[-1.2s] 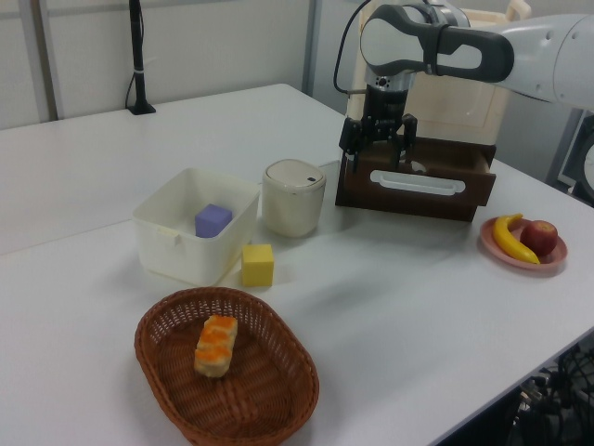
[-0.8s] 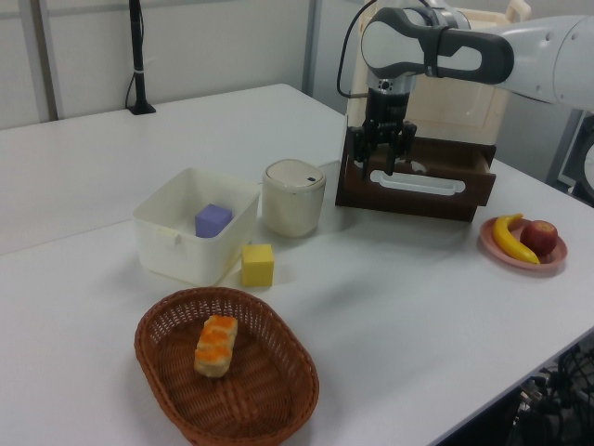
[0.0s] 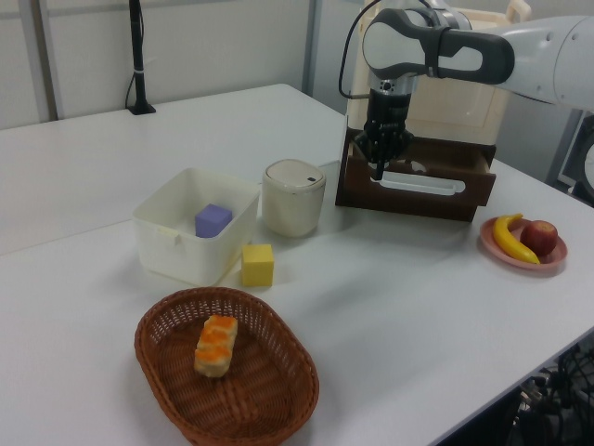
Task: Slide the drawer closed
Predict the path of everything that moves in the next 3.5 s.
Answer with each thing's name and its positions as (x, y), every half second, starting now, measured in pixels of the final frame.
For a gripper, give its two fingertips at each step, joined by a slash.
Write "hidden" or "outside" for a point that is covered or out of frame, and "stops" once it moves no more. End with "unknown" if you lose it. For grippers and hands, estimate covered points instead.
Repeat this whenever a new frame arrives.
brown drawer with white handle: (420, 174) (420, 174) (419, 170) (418, 160) stops
gripper: (377, 178)/(376, 178) (382, 198)/(380, 198) (389, 196)/(387, 196) (402, 180)/(399, 180) (408, 172)/(404, 172) (415, 175)/(401, 176) (406, 160)/(374, 165) (405, 158)/(371, 165)

